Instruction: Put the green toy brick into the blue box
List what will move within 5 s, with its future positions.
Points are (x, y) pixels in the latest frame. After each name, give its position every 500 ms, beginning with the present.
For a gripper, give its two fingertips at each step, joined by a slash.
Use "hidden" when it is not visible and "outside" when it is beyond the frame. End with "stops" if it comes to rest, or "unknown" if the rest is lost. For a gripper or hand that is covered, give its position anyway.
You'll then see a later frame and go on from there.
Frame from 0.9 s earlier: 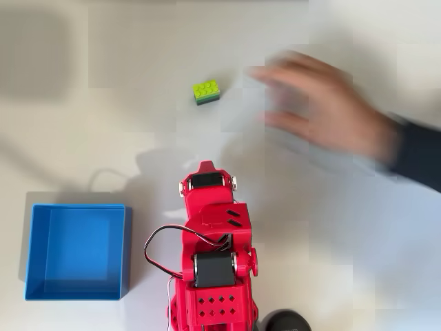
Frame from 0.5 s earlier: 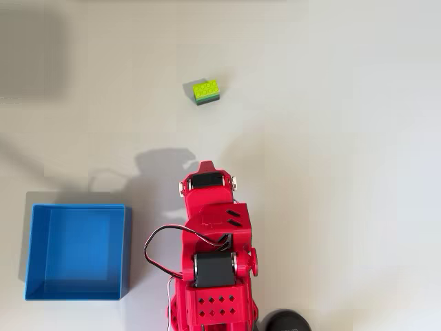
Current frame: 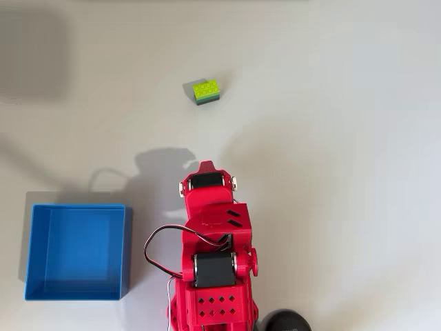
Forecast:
red robot gripper: (205, 162)/(207, 167) (204, 162)/(206, 166) (198, 159)/(199, 164) (195, 151)/(197, 157) (203, 109)/(205, 121) (212, 88)/(215, 113) (211, 80)/(215, 110) (205, 80)/(209, 104) (205, 86)/(208, 101) (185, 96)/(189, 111) (142, 150)/(150, 164)

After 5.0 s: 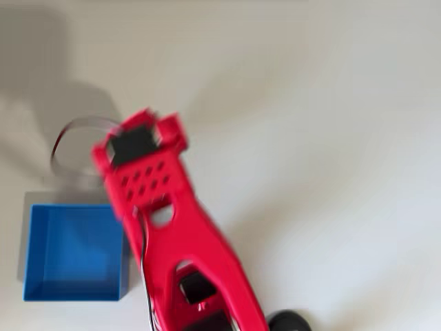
red robot gripper: (142, 150)/(150, 164) (87, 224)/(101, 232) (78, 223)/(94, 234) (68, 223)/(88, 236) (59, 222)/(82, 237) (99, 163)/(113, 181) (132, 143)/(142, 159) (163, 148)/(168, 160) (193, 153)/(195, 160) (205, 157)/(206, 163) (205, 161)/(207, 166)

